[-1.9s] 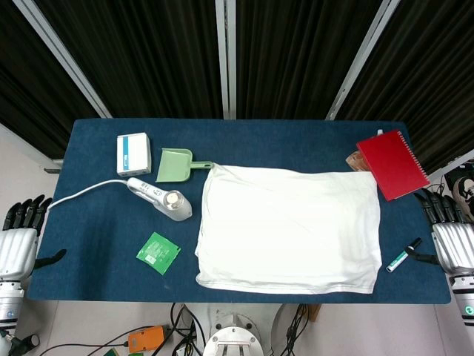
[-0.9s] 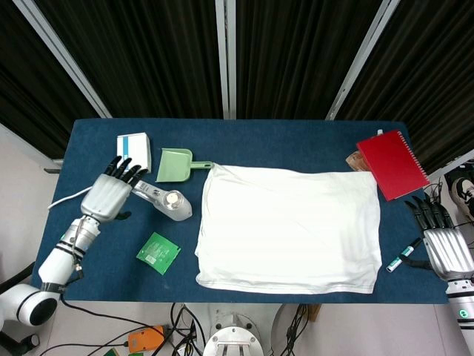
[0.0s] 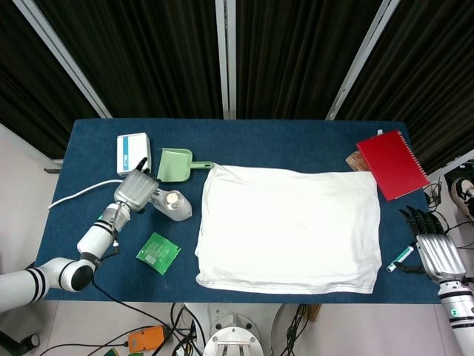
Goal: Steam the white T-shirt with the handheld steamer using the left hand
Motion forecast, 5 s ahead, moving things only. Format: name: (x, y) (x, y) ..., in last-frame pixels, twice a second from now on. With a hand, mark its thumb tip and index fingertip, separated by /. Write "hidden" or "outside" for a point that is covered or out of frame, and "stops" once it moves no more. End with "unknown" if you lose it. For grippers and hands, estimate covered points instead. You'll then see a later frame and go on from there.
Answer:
white handheld steamer: (163, 200) (163, 200) (162, 202) (161, 203) (160, 204) (164, 205) (183, 210) (218, 225) (234, 225) (213, 204) (193, 195)
left robot hand: (145, 211)/(160, 182) (147, 213)/(161, 186) (149, 214)/(161, 190) (148, 214)/(159, 193) (148, 214)/(155, 195) (152, 215)/(157, 198) (170, 221)/(177, 203) (205, 233)/(216, 218) (223, 232)/(234, 218) (206, 214)/(213, 197) (188, 205)/(191, 187)
right robot hand: (394, 263)/(399, 210) (396, 264)/(401, 211) (396, 263)/(401, 211) (396, 263)/(402, 210) (395, 262)/(402, 209) (393, 264)/(398, 211) (385, 268)/(384, 219) (371, 270)/(359, 236) (363, 271)/(346, 246) (365, 269)/(348, 243) (365, 266)/(349, 241)

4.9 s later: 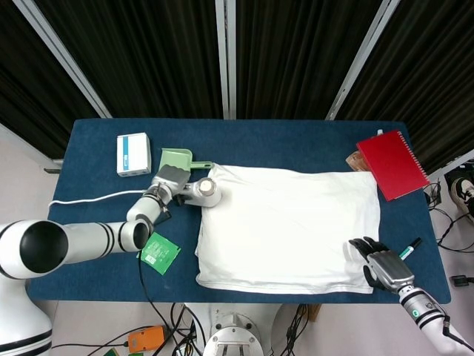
white handheld steamer: (187, 193) (220, 203) (238, 210) (231, 226) (226, 233) (223, 208) (205, 199) (212, 212) (231, 231) (219, 215) (187, 199)
left robot hand: (181, 203)/(184, 185) (213, 213)/(218, 195) (230, 220)/(237, 202) (222, 234)/(232, 218) (216, 242)/(227, 226) (215, 219)/(222, 201) (200, 211)/(203, 192) (205, 223)/(210, 204) (220, 241)/(231, 225) (210, 225)/(218, 209) (182, 211)/(184, 192)
right robot hand: (365, 266)/(349, 241) (365, 266)/(348, 241) (364, 266)/(348, 241) (364, 265)/(347, 240) (364, 265)/(348, 240) (366, 265)/(350, 239) (365, 263)/(350, 239) (365, 263)/(349, 238) (365, 263)/(350, 238) (366, 262)/(350, 237) (371, 257)/(356, 231)

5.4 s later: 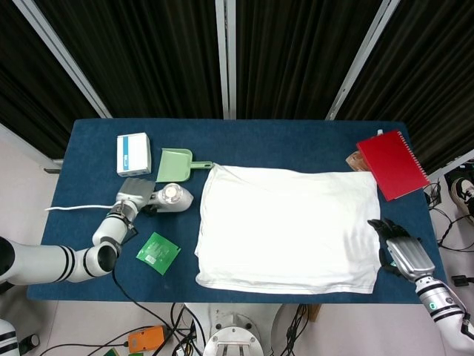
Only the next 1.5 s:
left robot hand: (154, 213)/(152, 193) (156, 205)/(153, 182) (133, 207)/(124, 168) (70, 229)/(39, 182)
right robot hand: (381, 249)/(367, 221) (387, 247)/(373, 219) (410, 238)/(410, 197) (417, 243)/(428, 188)

